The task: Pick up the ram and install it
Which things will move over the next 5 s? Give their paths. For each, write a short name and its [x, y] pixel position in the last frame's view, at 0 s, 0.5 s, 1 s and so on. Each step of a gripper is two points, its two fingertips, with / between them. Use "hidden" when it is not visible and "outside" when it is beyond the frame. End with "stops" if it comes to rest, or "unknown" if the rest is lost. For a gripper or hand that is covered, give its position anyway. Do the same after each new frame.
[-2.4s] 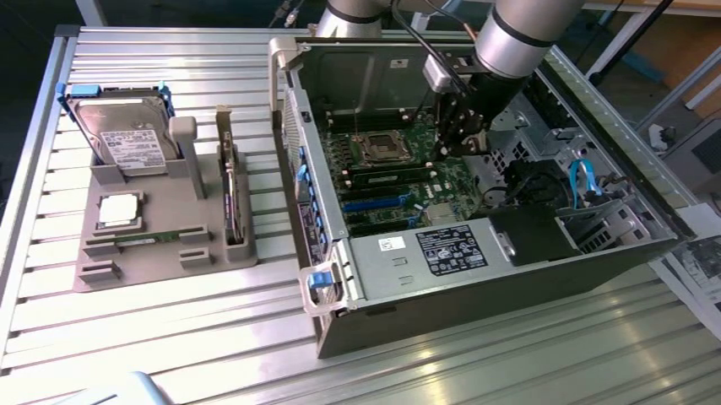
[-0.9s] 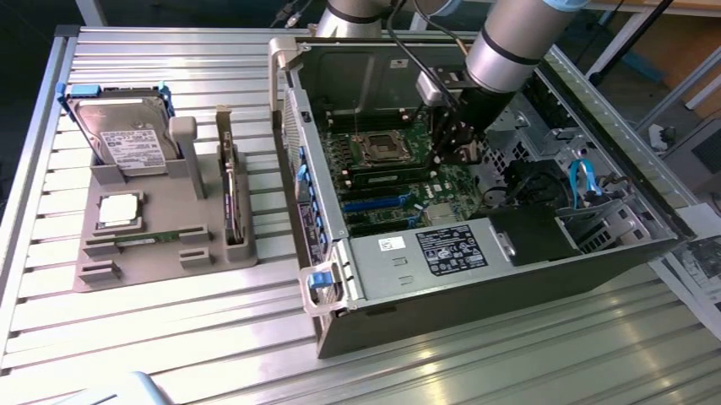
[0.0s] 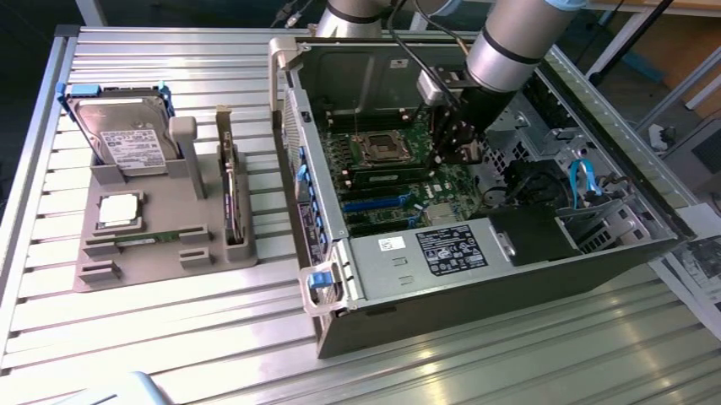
gripper: [428, 227]/[428, 227] [430, 221]/[430, 221] [412, 220]/[412, 220] [394, 220]/[394, 221] [384, 222]/[384, 222] [383, 224]/[383, 225] [382, 226]/[382, 226] [382, 228]/[382, 228] [382, 229]/[382, 230] [383, 223]/[383, 223] [386, 209]/[386, 210]

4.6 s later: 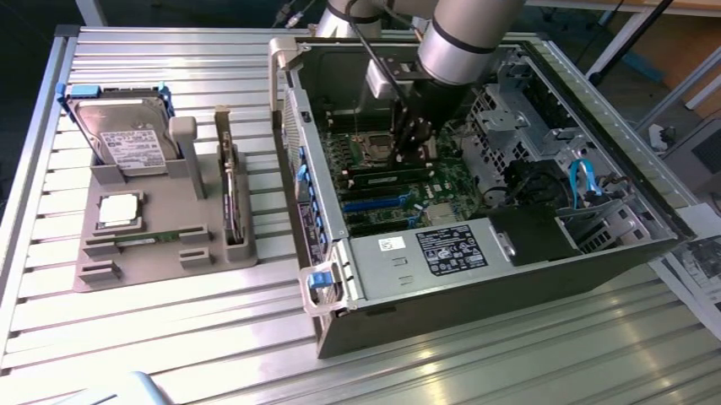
gripper: [384, 221]/[384, 221] [386, 205]/[386, 205] [398, 204]/[398, 204] [406, 204]/[406, 204] stops

